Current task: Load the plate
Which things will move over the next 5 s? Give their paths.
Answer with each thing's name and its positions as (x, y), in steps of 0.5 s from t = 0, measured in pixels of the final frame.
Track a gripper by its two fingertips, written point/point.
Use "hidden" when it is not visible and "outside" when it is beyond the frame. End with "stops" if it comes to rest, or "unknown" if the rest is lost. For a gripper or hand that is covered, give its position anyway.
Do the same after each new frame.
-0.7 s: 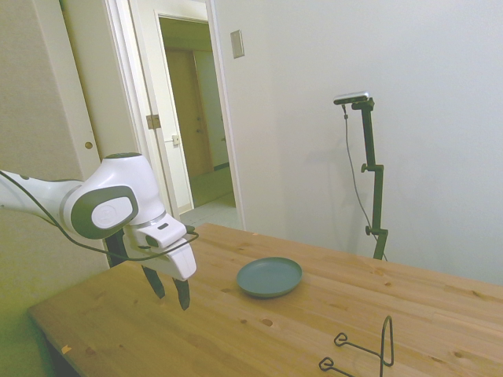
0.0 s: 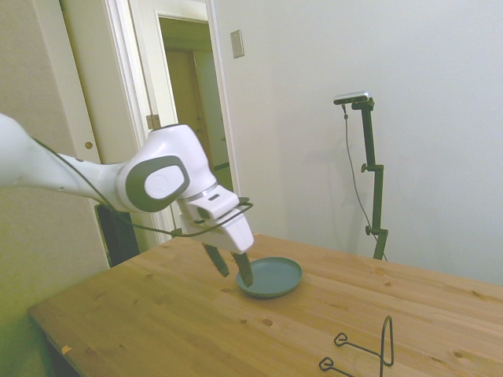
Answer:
gripper: (248, 282)/(227, 273) (295, 283)/(274, 268) (296, 277)/(272, 261) (312, 269)/(287, 254) (322, 281)/(299, 263) (308, 292)/(287, 272) (296, 292)/(278, 272) (296, 293)/(278, 272) (295, 294)/(280, 278) (292, 292)/(287, 287) (291, 289)/(291, 289)

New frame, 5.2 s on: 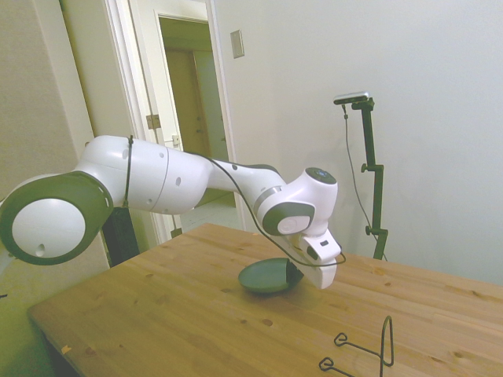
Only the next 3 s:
teal plate: (270, 276) (269, 251) (290, 263) (317, 284) (344, 305) (355, 319) (358, 326)
gripper: (291, 284)/(291, 284) (289, 252)/(289, 252) (312, 218)/(312, 218) (352, 232)/(352, 232) (366, 268)/(366, 268) (371, 279)/(371, 279) (372, 286)/(372, 286)

